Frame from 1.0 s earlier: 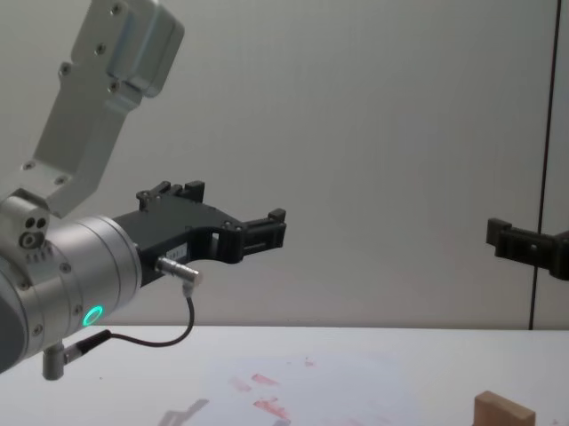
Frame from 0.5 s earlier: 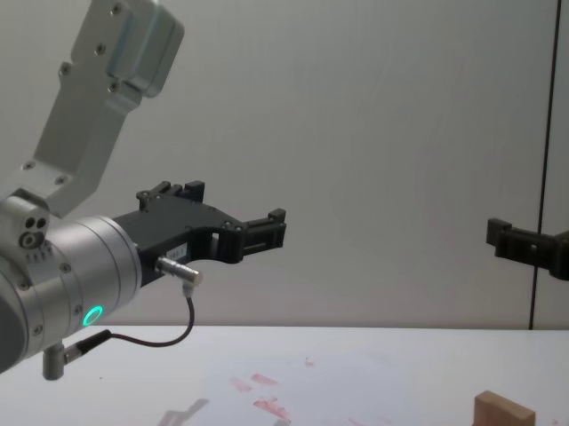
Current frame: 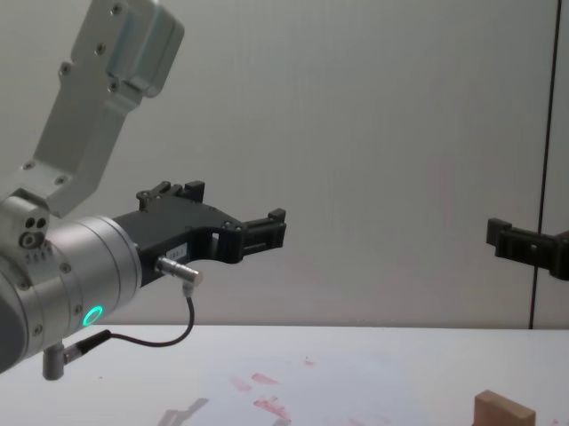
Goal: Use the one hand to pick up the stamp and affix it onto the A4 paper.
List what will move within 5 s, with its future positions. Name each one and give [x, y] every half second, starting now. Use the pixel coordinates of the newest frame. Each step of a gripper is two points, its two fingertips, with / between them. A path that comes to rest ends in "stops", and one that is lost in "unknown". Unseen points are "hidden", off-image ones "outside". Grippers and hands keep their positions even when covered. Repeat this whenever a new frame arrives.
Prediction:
wooden block stamp: [504, 418] [504, 418] [504, 418] [504, 418] [504, 418] [504, 418] [504, 418] [511, 414] [513, 406] [486, 357] [437, 344]
robot's right gripper: [488, 233]/[567, 219] [488, 233]/[567, 219] [511, 280]/outside [536, 380]/outside [513, 423]/outside outside/[552, 396] outside/[533, 403] outside/[516, 413] [498, 421]/[513, 412] [468, 355]/[483, 348] [417, 349]/[431, 342]

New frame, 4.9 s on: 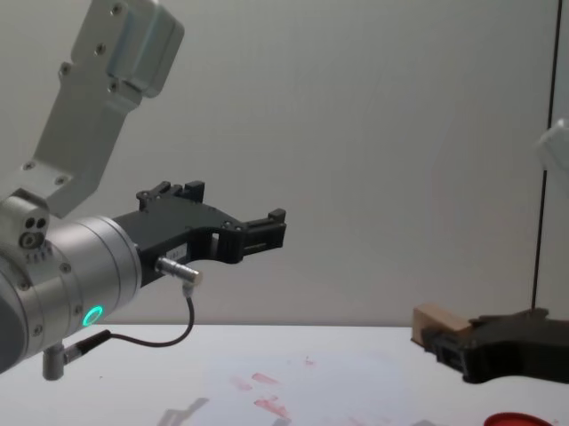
wooden block stamp: [441, 332] [419, 393] [401, 413] [392, 418] [395, 400] [443, 361] [492, 321] [532, 372] [533, 402] [532, 408] [532, 414]
robot's right gripper: [423, 341]/[438, 334] [403, 406]/[417, 396] outside outside [379, 409]/[393, 400] [385, 290]/[400, 285] [475, 334]/[490, 328] [514, 384]/[530, 378] [515, 410]/[533, 402] [497, 424]/[545, 401] outside/[552, 394]

